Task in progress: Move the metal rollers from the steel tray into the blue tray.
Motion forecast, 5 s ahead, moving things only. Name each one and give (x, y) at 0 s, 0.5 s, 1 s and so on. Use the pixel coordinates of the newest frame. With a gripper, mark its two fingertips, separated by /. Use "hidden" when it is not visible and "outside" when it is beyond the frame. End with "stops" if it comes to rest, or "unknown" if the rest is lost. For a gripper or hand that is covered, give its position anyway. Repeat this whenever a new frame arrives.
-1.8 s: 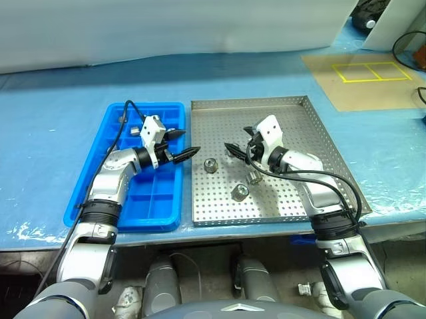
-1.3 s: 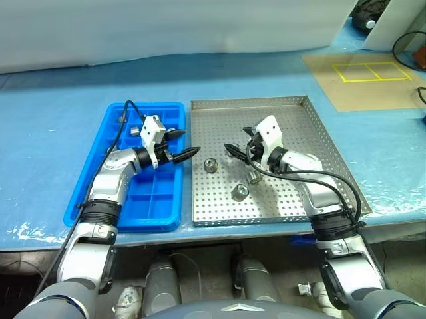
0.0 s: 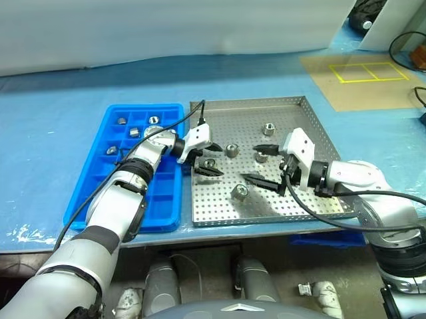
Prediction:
metal roller: (209, 165) (207, 165) (207, 165) (218, 142) (177, 134) (132, 149) (111, 165) (106, 175) (110, 177) (105, 180) (94, 187)
metal roller: (232, 150) (229, 150) (229, 150) (228, 150) (235, 151) (240, 152) (240, 152) (240, 152) (241, 152) (237, 151) (227, 150)
metal roller: (253, 177) (251, 177) (251, 177) (250, 176) (257, 178) (262, 179) (262, 179) (262, 179) (263, 179) (258, 178) (248, 175)
metal roller: (268, 129) (266, 129) (266, 129) (265, 129) (272, 130) (278, 131) (278, 131) (278, 131) (280, 132) (275, 131) (263, 128)
left gripper: (223, 150)/(224, 174) (218, 154)/(216, 177) (214, 158)/(212, 173) (223, 138)/(223, 151) (181, 130)/(185, 142) (135, 144)/(141, 155) (114, 160)/(121, 170) (101, 163)/(112, 178) (124, 143)/(137, 162) (177, 133)/(186, 153) (222, 141)/(229, 159)
right gripper: (253, 148)/(241, 175) (250, 157)/(238, 185) (253, 152)/(240, 179) (249, 151)/(237, 178) (234, 149)/(225, 177) (225, 148)/(218, 176) (221, 149)/(215, 177) (220, 150)/(214, 177) (221, 148)/(215, 175) (240, 145)/(230, 171) (270, 144)/(252, 168)

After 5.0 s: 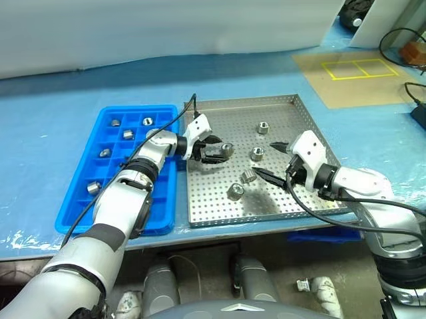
metal roller: (94, 187) (90, 191) (89, 193) (89, 193) (95, 189) (110, 178) (114, 174) (112, 175) (112, 175) (101, 182) (91, 190)
metal roller: (227, 150) (223, 149) (224, 142) (228, 131) (206, 127) (150, 146) (130, 148) (136, 155) (140, 158) hidden (120, 168)
metal roller: (236, 192) (233, 191) (232, 191) (232, 191) (236, 192) (248, 194) (251, 195) (250, 195) (249, 194) (241, 192) (233, 191)
metal roller: (248, 175) (245, 174) (244, 174) (244, 174) (249, 176) (262, 180) (266, 181) (265, 180) (264, 180) (255, 177) (247, 175)
metal roller: (263, 128) (258, 127) (256, 126) (256, 126) (263, 128) (281, 132) (286, 134) (284, 133) (283, 132) (272, 129) (260, 127)
left gripper: (222, 141)/(229, 159) (225, 142)/(233, 157) (228, 136)/(236, 150) (232, 126)/(237, 139) (209, 121)/(214, 134) (152, 139)/(158, 152) (132, 142)/(139, 154) (131, 137)/(143, 153) (155, 121)/(168, 140) (206, 117)/(215, 138) (239, 141)/(242, 164)
right gripper: (270, 144)/(252, 168) (275, 148)/(255, 171) (275, 148)/(255, 170) (271, 145)/(252, 167) (251, 140)/(236, 164) (218, 137)/(208, 163) (208, 138)/(202, 163) (213, 138)/(205, 163) (222, 137)/(212, 161) (250, 138)/(235, 161) (274, 148)/(254, 169)

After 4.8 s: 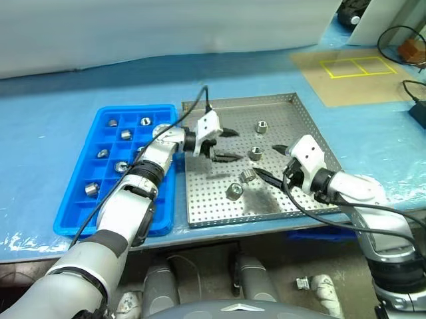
metal roller: (92, 189) (89, 192) (87, 194) (85, 195) (85, 195) (85, 196) hidden hidden (117, 173) stops
metal roller: (121, 167) (119, 169) (116, 170) (114, 171) (114, 171) (114, 172) (122, 168) (138, 159) (146, 156) stops
metal roller: (234, 191) (232, 191) (230, 190) (229, 190) (229, 190) (228, 178) (198, 158) (152, 154) (125, 179) (120, 186) (126, 196)
metal roller: (248, 175) (245, 175) (242, 174) (241, 173) (241, 173) (241, 173) (248, 176) (262, 179) (269, 182) stops
metal roller: (256, 154) (253, 153) (249, 152) (248, 152) (248, 152) (247, 152) hidden hidden hidden hidden hidden
metal roller: (261, 127) (258, 126) (254, 126) (252, 126) (252, 126) (252, 125) (262, 127) (280, 132) (290, 135) stops
left gripper: (240, 134)/(244, 158) (239, 151)/(239, 175) (238, 168)/(234, 192) (238, 179)/(231, 201) (237, 183)/(233, 198) (236, 171)/(233, 185) (203, 150)/(204, 165) (156, 144)/(161, 158) (128, 171)/(135, 183) (124, 177)/(128, 190) (127, 170)/(138, 190)
right gripper: (272, 147)/(252, 168) (276, 150)/(256, 171) (281, 153)/(260, 173) (284, 155)/(262, 175) (284, 154)/(262, 174) (282, 152)/(261, 172) (251, 145)/(236, 168) (206, 140)/(199, 166) (192, 145)/(188, 173) (198, 148)/(195, 175) (200, 147)/(196, 174)

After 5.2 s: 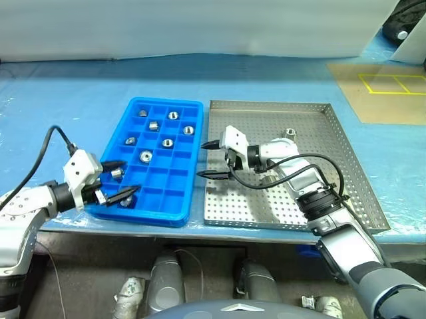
metal roller: (117, 173) (111, 176) (95, 185) (95, 185) (95, 185) hidden (101, 183) (108, 178) (114, 173) hidden hidden
metal roller: (126, 200) (124, 199) hidden hidden hidden (111, 207) (117, 203) (123, 199) (129, 195) (128, 196) (125, 198)
metal roller: (269, 182) (263, 179) (250, 175) (250, 175) (251, 174) (243, 162) (217, 152) (188, 160) (160, 169) (152, 173) (150, 177)
metal roller: hidden hidden (258, 154) (258, 154) (258, 154) hidden hidden hidden (279, 160) (277, 160) (273, 158)
metal roller: (290, 135) (281, 132) (264, 128) (264, 128) (264, 128) (264, 128) (271, 129) (279, 131) (287, 134) hidden hidden
left gripper: (126, 163)/(140, 187) (188, 126)/(197, 150) (217, 142)/(222, 165) (215, 149)/(219, 173) (212, 153)/(216, 178) (190, 151)/(196, 175) (160, 147)/(168, 170) (138, 152)/(151, 176) (116, 158)/(135, 181) (129, 155)/(147, 177) (158, 146)/(172, 168)
right gripper: (200, 146)/(196, 173) (232, 137)/(222, 161) (259, 154)/(244, 175) (255, 161)/(240, 182) (252, 165)/(241, 180) (240, 155)/(233, 165) (212, 145)/(208, 156) (182, 154)/(180, 167) (152, 164)/(152, 177) (166, 150)/(163, 164) (200, 124)/(191, 139)

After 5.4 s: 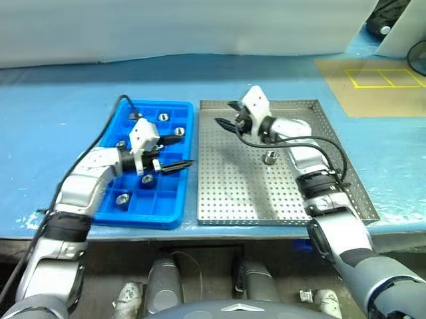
metal roller: hidden (93, 187) hidden hidden (97, 185) (107, 178) (114, 173) hidden hidden hidden (97, 184)
metal roller: (122, 199) hidden hidden (111, 207) (112, 207) (122, 200) (127, 196) (126, 197) (124, 198) hidden hidden
metal roller: (148, 179) (140, 184) (141, 184) (140, 185) (141, 184) (151, 180) (157, 177) (156, 178) (152, 179) (146, 181) (143, 183)
metal roller: (270, 158) (258, 154) (258, 153) (256, 153) (220, 145) (183, 149) (175, 159) (177, 162) (176, 163) hidden hidden
metal roller: hidden (262, 128) (263, 128) (263, 128) (266, 128) (278, 132) (285, 134) hidden hidden hidden (268, 129)
left gripper: (182, 138)/(193, 161) (209, 142)/(214, 166) (211, 147)/(215, 172) (204, 148)/(209, 172) (176, 143)/(185, 167) (147, 149)/(159, 172) (138, 151)/(153, 174) (153, 145)/(167, 168) (183, 140)/(192, 162) (201, 140)/(209, 163) (210, 142)/(218, 165)
right gripper: (228, 104)/(214, 119) (257, 128)/(241, 141) (261, 143)/(249, 152) (259, 148)/(248, 156) (220, 140)/(212, 151) (180, 142)/(176, 157) (172, 144)/(167, 164) (192, 125)/(183, 144) (233, 107)/(218, 120) (258, 117)/(244, 126) (272, 124)/(261, 130)

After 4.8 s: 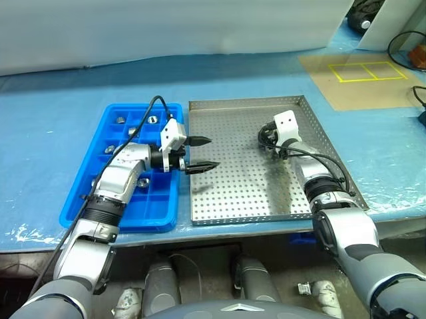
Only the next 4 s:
metal roller: (97, 184) hidden hidden hidden hidden (124, 169) (126, 168) (126, 168) hidden
metal roller: hidden hidden hidden hidden (139, 158) (150, 154) (154, 153) (154, 154) hidden
metal roller: hidden hidden hidden (115, 204) (123, 199) (134, 193) (138, 191) (136, 192) (126, 196)
metal roller: (143, 183) (143, 183) (143, 183) (145, 182) (152, 179) (164, 176) (167, 174) (165, 175) (157, 177)
metal roller: hidden hidden hidden (167, 164) (174, 163) (186, 161) (189, 160) (187, 160) (178, 161)
metal roller: (268, 129) (267, 129) (257, 125) (229, 122) (197, 155) (181, 182) (178, 192) (177, 203) (167, 203)
left gripper: (212, 141)/(220, 163) (209, 143)/(216, 167) (203, 144)/(211, 166) (180, 144)/(188, 166) (149, 162)/(161, 185) (140, 184)/(155, 207) (142, 180)/(158, 205) (155, 169)/(168, 193) (179, 154)/(187, 179)
right gripper: (273, 124)/(260, 130) (271, 124)/(261, 130) (262, 121)/(251, 129) (234, 118)/(224, 129) (199, 148)/(196, 164) (183, 173)/(185, 192) (179, 177)/(184, 198) (185, 163)/(191, 187) (210, 132)/(205, 155)

